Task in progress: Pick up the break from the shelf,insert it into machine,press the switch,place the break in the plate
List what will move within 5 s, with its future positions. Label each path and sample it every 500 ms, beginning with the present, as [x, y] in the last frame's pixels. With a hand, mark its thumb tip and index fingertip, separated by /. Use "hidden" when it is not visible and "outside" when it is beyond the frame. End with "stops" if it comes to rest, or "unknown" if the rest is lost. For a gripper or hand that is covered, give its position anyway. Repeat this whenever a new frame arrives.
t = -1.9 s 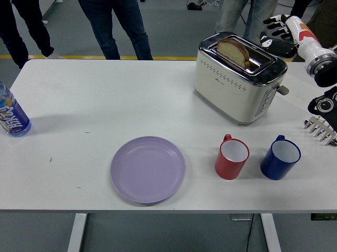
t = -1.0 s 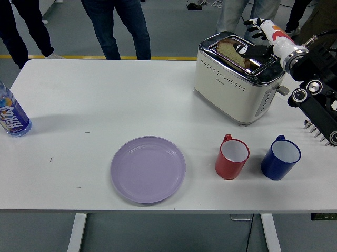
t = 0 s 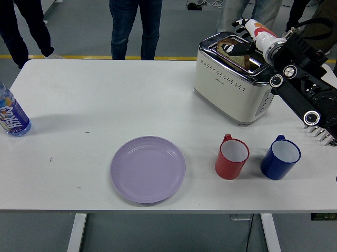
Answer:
slice of bread: [232, 61] [232, 61] [232, 61] [232, 61] [232, 61] [232, 61] [233, 61] [235, 59] [240, 52] [245, 42] [248, 31]
five-fingered robot hand: [223, 46]/[232, 25] [220, 48]/[229, 27] [220, 50]/[229, 32] [221, 51]/[229, 35] [222, 52]/[230, 37] [224, 50]/[232, 38] [230, 49]/[234, 40] [233, 46]/[237, 37] [239, 37]/[243, 29] [246, 25]/[250, 18] [248, 10]/[252, 5]

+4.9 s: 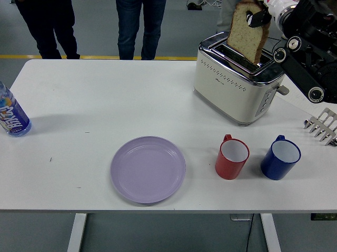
slice of bread: [249, 32] [247, 25] [233, 28] [216, 37] [203, 48] [192, 61] [182, 76] [173, 101] [164, 127] [154, 146] [143, 156]
five-fingered robot hand: [249, 12]/[253, 6] [246, 3]/[251, 0] [233, 5]/[237, 1] [216, 14]/[220, 8] [201, 27]/[203, 18] [189, 40]/[189, 30] [178, 56]/[177, 45] [168, 82]/[166, 71] [157, 108]/[155, 98] [148, 129]/[145, 119] [137, 137]/[135, 128]

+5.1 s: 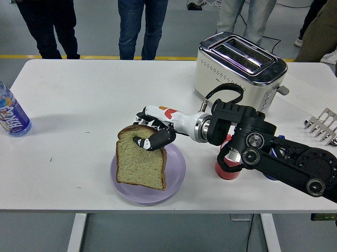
slice of bread: [141, 157] [131, 161] [127, 161] [132, 163] [135, 166] [136, 168] [135, 168] [131, 166] [131, 166] [132, 168] [133, 169]
purple plate: [148, 170] [148, 170] [148, 170] [148, 170] [146, 169] [144, 169] [143, 170] [140, 172] stops
five-fingered robot hand: [135, 139]/[133, 129] [127, 140]/[126, 131] [125, 141]/[126, 132] [132, 142]/[132, 133] [136, 146]/[137, 137] [138, 148]/[138, 139] [137, 148]/[137, 139] [136, 148]/[133, 137] [139, 146]/[132, 133] [139, 142]/[133, 125] [134, 125]/[129, 104]

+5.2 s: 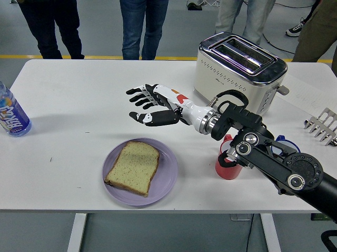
five-fingered robot hand: [130, 114]/[127, 92] [143, 72]/[139, 56] [174, 49]/[169, 33] [202, 37]/[199, 22] [243, 34]/[237, 17] [277, 41]/[270, 22] [301, 52]/[296, 34] [319, 61]/[313, 44] [336, 74]/[333, 50] outside outside

